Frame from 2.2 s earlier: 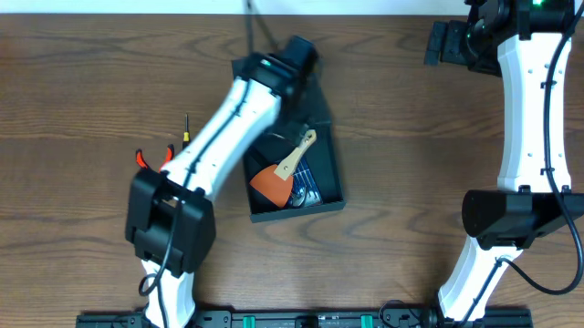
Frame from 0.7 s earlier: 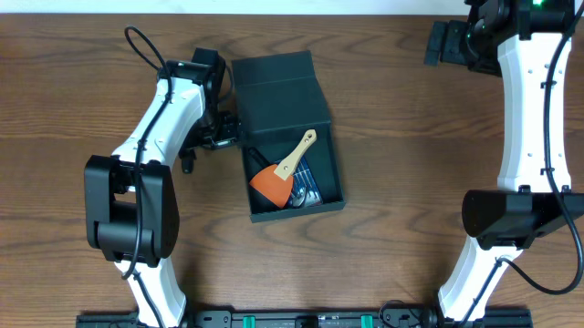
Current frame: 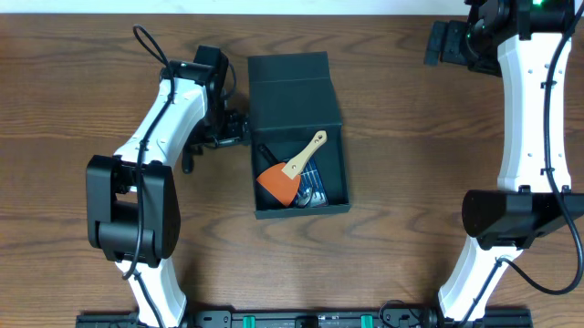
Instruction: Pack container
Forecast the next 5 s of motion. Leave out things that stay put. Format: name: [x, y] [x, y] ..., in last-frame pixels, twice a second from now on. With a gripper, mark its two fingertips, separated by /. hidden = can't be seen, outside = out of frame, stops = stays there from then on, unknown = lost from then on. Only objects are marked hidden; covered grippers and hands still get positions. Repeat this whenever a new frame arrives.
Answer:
robot's left gripper: [204, 149]/[243, 144] [175, 145]/[217, 145] [173, 139]/[215, 140] [176, 145]/[216, 146] [179, 157]/[218, 157] [180, 154]/[218, 155] [184, 157]/[214, 157] [185, 158]/[209, 156] [187, 157]/[199, 156] [191, 157]/[194, 157] [191, 155]/[194, 154]

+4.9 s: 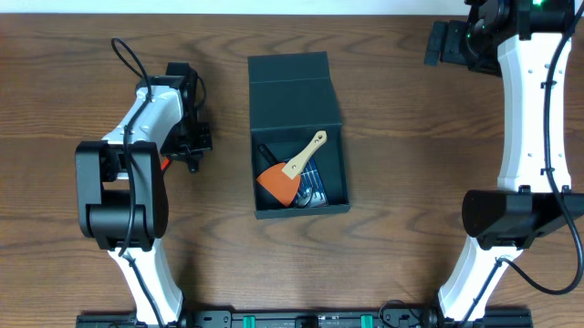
black and yellow screwdriver: [192, 146] [186, 121] [211, 117] [254, 142] [269, 161] [271, 167] [264, 172] [259, 177] stops
robot's left gripper: [191, 156]/[194, 156] [184, 133]/[187, 132] [218, 138]/[221, 138] [258, 162]/[261, 163] [274, 177]/[277, 178] [270, 181]/[282, 184] [263, 174]/[286, 180] [154, 142]/[186, 140] [151, 161]/[185, 162] [150, 167]/[184, 168] [153, 167]/[186, 169]

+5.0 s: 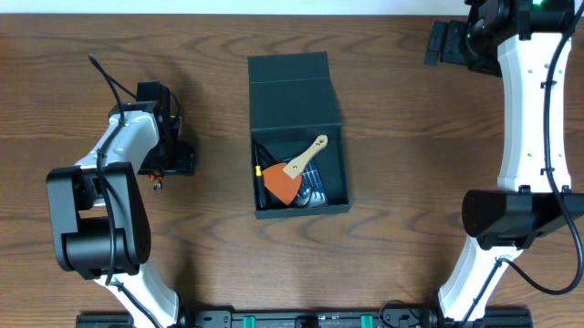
red-handled pliers: [156, 167] [155, 168] [156, 168] [160, 174] [154, 152] [160, 137] [210, 150] [261, 163] [290, 173] [289, 179] [289, 183]
robot's left gripper: [153, 167]/[186, 169] [154, 162]/[188, 165] [165, 162]/[183, 163] [172, 167]/[173, 167] [167, 157]/[168, 157] [179, 115]/[180, 115] [257, 128]/[258, 128] [308, 152]/[309, 152] [304, 171]/[305, 171] [293, 167]/[312, 180] [310, 131]/[330, 143]

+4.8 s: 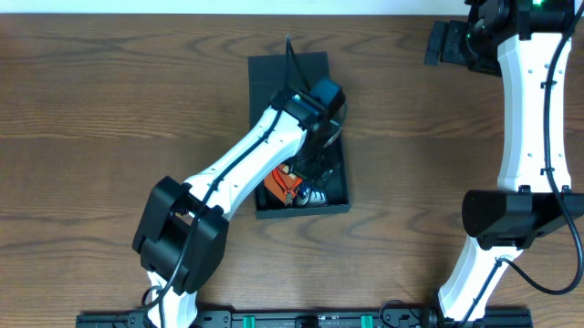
robot's left gripper: [289, 160]/[322, 183] [292, 99]/[293, 99] [218, 73]/[219, 73] [234, 113]/[235, 113] [238, 124]/[238, 124] [231, 119]/[232, 119] [230, 129]/[231, 129] [236, 131]/[237, 131] [242, 127]/[242, 127] [246, 125]/[246, 125] [249, 120]/[249, 120]
robot's right gripper: [431, 56]/[483, 65] [431, 52]/[483, 62] [437, 45]/[437, 45] [378, 96]/[378, 96] [366, 136]/[366, 136] [358, 136]/[358, 136] [351, 125]/[351, 125] [344, 116]/[344, 116] [344, 117]/[344, 117] [339, 129]/[339, 129] [335, 115]/[335, 115]

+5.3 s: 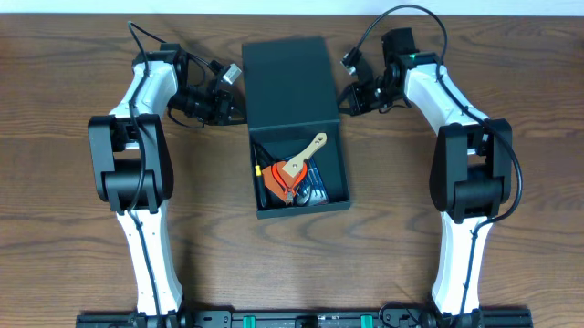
dark box with hinged lid: [295, 128] [292, 112] [294, 115] [303, 126] [305, 132] [314, 145] [326, 153] [326, 156] [328, 186] stops
black and yellow screwdriver: [259, 177] [259, 177] [264, 184] [277, 200] [277, 200] [280, 199] [287, 198] [287, 198] hidden hidden hidden
red-handled pliers: [289, 181] [290, 181] [295, 187] [312, 196] [312, 196] [314, 195] [321, 194] [321, 194] hidden hidden hidden
orange scraper with wooden handle: [292, 170] [291, 170] [296, 174] [309, 185] [309, 185] [312, 184] [320, 184] [320, 184] hidden hidden hidden
robot's left gripper: [250, 118]/[250, 118] [251, 111]/[251, 111] [247, 105]/[247, 105] [242, 97]/[242, 97] [251, 106]/[251, 106] [275, 128]/[275, 128] [277, 138]/[278, 138] [275, 136]/[275, 136] [288, 145]/[289, 145] [290, 158]/[290, 159] [294, 185]/[295, 185]
robot's right gripper: [333, 108]/[333, 108] [333, 93]/[333, 93] [332, 91]/[332, 91] [330, 95]/[330, 95] [338, 76]/[338, 76] [356, 86]/[356, 86] [362, 89]/[362, 89] [361, 89]/[361, 89] [355, 88]/[375, 81] [387, 89]/[387, 89] [394, 91]/[397, 91]

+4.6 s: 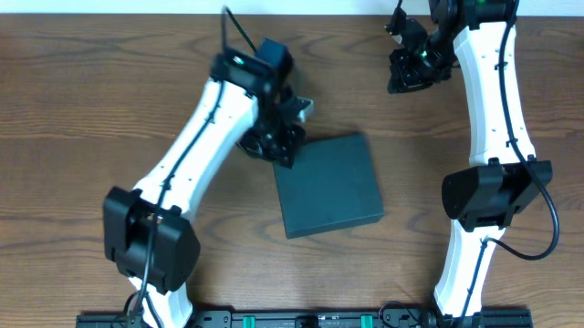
robot's left gripper: [291, 164]/[291, 164] [294, 185]/[295, 185] [259, 94]/[262, 95] [163, 54]/[217, 59] [156, 55]/[211, 60] stops
robot's right gripper: [391, 90]/[391, 90] [393, 92]/[399, 91] [392, 69]/[400, 68] [394, 33]/[442, 25] [397, 33]/[445, 24] [398, 35]/[446, 27] [449, 16]/outside [563, 107]/outside [482, 138]/[560, 138] [452, 162]/[506, 169] [440, 168]/[490, 174]

